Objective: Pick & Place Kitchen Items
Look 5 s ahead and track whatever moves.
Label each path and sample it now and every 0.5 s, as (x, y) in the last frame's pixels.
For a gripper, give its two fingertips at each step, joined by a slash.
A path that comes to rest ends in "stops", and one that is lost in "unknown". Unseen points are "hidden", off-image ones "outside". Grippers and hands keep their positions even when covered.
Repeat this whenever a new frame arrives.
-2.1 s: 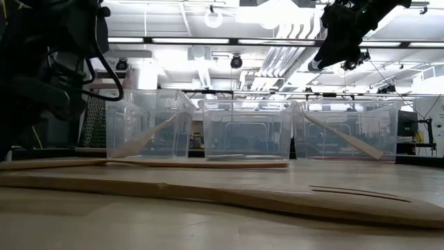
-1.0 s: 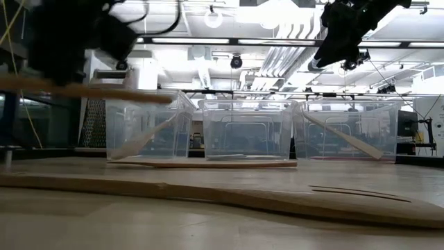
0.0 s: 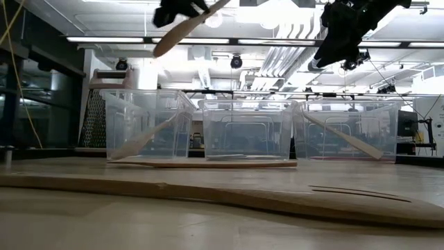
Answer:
plain wooden spoon: (189, 26) (205, 18) (206, 24) (191, 36) (177, 52) (168, 74) (162, 95) (158, 105) (155, 106) (153, 120) (151, 134)
robot's left gripper: (205, 21)/(208, 14) (223, 3)/outside (215, 18)/(218, 13) (192, 32)/(196, 29) (176, 45)/(180, 43) (172, 68)/(176, 69) (169, 91)/(173, 92) (163, 97)/(168, 98) (162, 100)/(167, 101) (161, 100)/(170, 102) (178, 83)/(186, 83)

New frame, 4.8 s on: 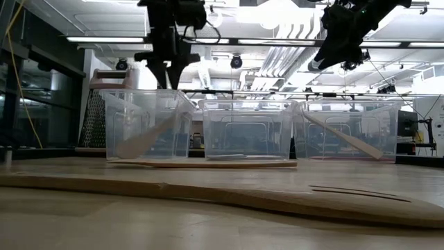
robot's left gripper: (166, 91)/(175, 92) (195, 79)/(201, 78) (206, 79)/(209, 77) (211, 84)/(214, 79) (222, 93)/(225, 88) (204, 123)/(202, 118) (202, 147)/(202, 145) (194, 161)/(193, 163) (191, 170)/(189, 174) (182, 177)/(180, 180) (181, 178)/(179, 180)

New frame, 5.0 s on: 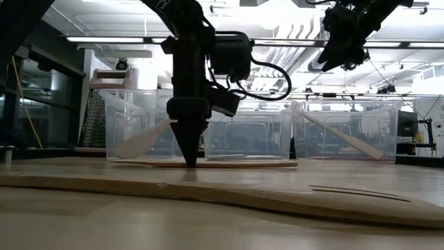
curved wooden spatula: (204, 164) (198, 165) (206, 171) (212, 174) (212, 174) (212, 174) (212, 174) (212, 174) (212, 174) (207, 173) (205, 173)
robot's left gripper: (181, 178)/(179, 180) (176, 167)/(175, 168) (176, 124)/(176, 122) (180, 100)/(180, 100) (181, 99)/(181, 97) (176, 99)/(176, 88) (169, 123)/(172, 115) (168, 155)/(173, 154) (158, 182)/(159, 192) (151, 195)/(151, 201) (144, 208)/(141, 216)

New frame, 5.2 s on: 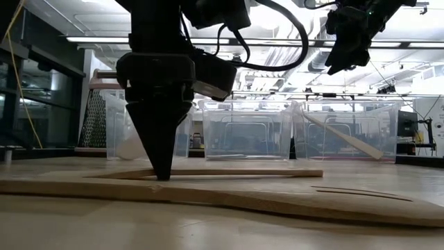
curved wooden spatula: (204, 173) (204, 173) (189, 133) (173, 93) (171, 55) (172, 55) (169, 68) (162, 94) (158, 100) (153, 120) (150, 133)
robot's left gripper: (143, 209)/(140, 214) (141, 205)/(138, 211) (154, 159)/(154, 161) (162, 103)/(165, 101) (176, 57)/(183, 54) (177, 50)/(184, 48) (168, 66)/(174, 66) (161, 95)/(167, 97) (155, 100)/(162, 102) (153, 100)/(164, 103) (152, 98)/(163, 102)

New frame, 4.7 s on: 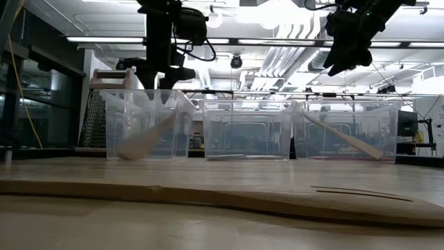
robot's left gripper: (152, 100)/(164, 104) (155, 94)/(164, 96) (163, 81)/(169, 79) (177, 66)/(181, 54) (191, 73)/(187, 57) (179, 79)/(165, 50) (165, 106)/(119, 67) (126, 177)/(62, 166) (115, 211)/(48, 240) (103, 245)/outside outside

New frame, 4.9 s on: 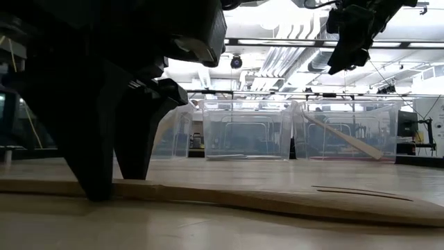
slotted wooden spoon: (216, 197) (221, 196) (223, 196) (212, 192) (182, 185) (169, 169) (179, 131) (188, 93) (198, 56) (190, 57) (172, 79)
robot's left gripper: outside outside outside (98, 230)/(81, 241) (107, 201)/(96, 208) (117, 168)/(109, 173) (158, 120)/(157, 122) (187, 76)/(190, 76) (190, 60)/(194, 61) (182, 58)/(187, 59) (166, 85)/(171, 87)

